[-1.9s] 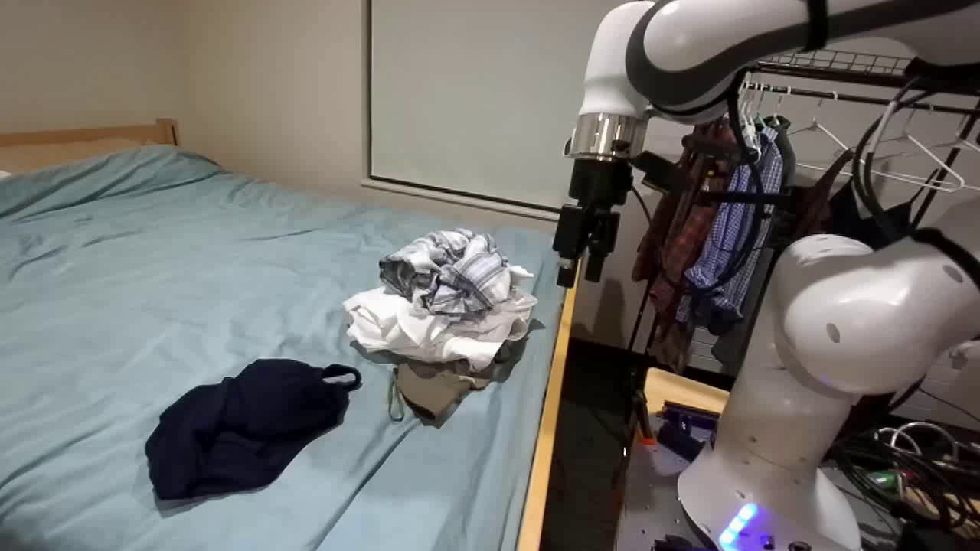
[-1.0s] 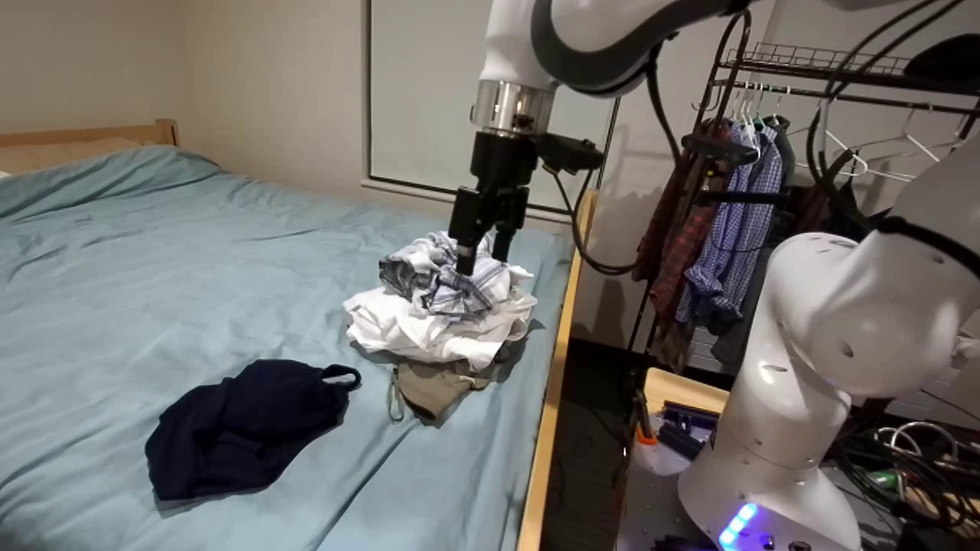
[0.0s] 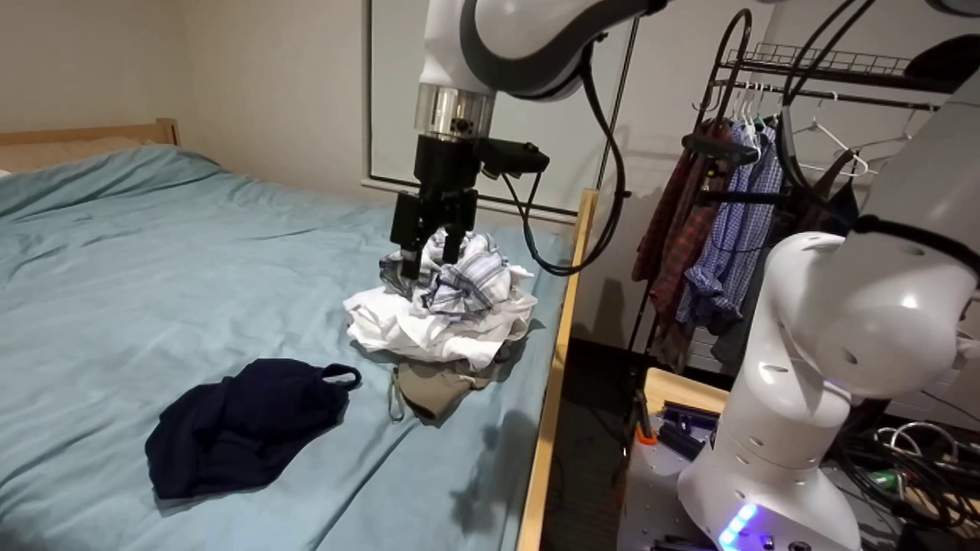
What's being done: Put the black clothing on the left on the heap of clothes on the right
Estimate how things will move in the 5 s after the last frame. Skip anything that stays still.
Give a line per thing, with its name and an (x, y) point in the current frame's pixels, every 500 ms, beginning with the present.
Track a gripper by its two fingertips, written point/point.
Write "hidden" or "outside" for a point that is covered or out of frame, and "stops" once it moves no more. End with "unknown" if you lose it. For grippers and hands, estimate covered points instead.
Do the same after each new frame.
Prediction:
gripper: (449, 263)/(412, 277) (384, 257)/(343, 273) (336, 280)/(292, 302) (335, 279)/(291, 301) (327, 319)/(282, 343) (323, 346)/(277, 372) (298, 362)/(256, 398) (278, 372)/(241, 414) (288, 387)/(254, 430) (289, 396)/(261, 432) (274, 403)/(261, 419)

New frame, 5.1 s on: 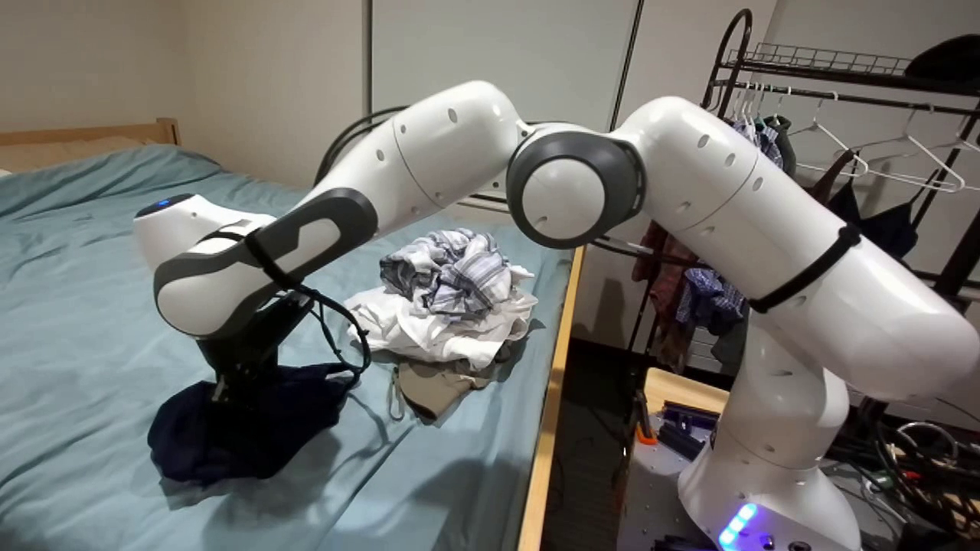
black tank top: (243, 424) (252, 414) (274, 383) (319, 318) (380, 251) (465, 195) (461, 202) (457, 209) (481, 199) (458, 235) (464, 251)
gripper: (270, 406)/(262, 416) (269, 397)/(263, 402) (303, 347)/(297, 351) (334, 281)/(327, 284) (399, 207)/(392, 208) (487, 158)/(480, 157) (473, 180)/(466, 179) (472, 178)/(465, 177) (503, 167)/(496, 165) (472, 205)/(466, 204) (474, 241)/(469, 240)

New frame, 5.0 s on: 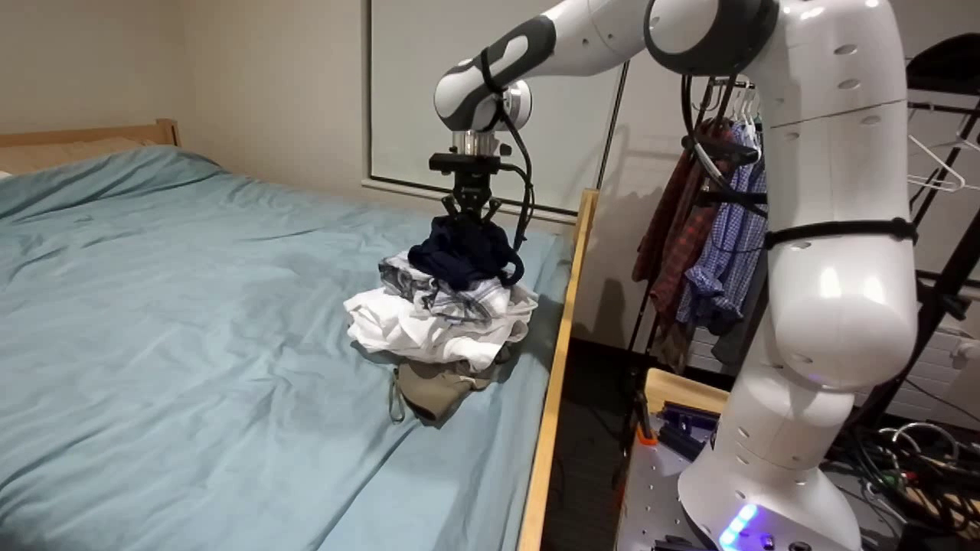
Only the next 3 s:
black tank top: (464, 251) (456, 271) (449, 277) (455, 266) stops
gripper: (474, 241)/(469, 240) (454, 271)/(448, 271) (455, 275)/(441, 276) (473, 243)/(440, 241) (490, 199)/(450, 195) (473, 176)/(432, 183) (462, 167)/(426, 181)

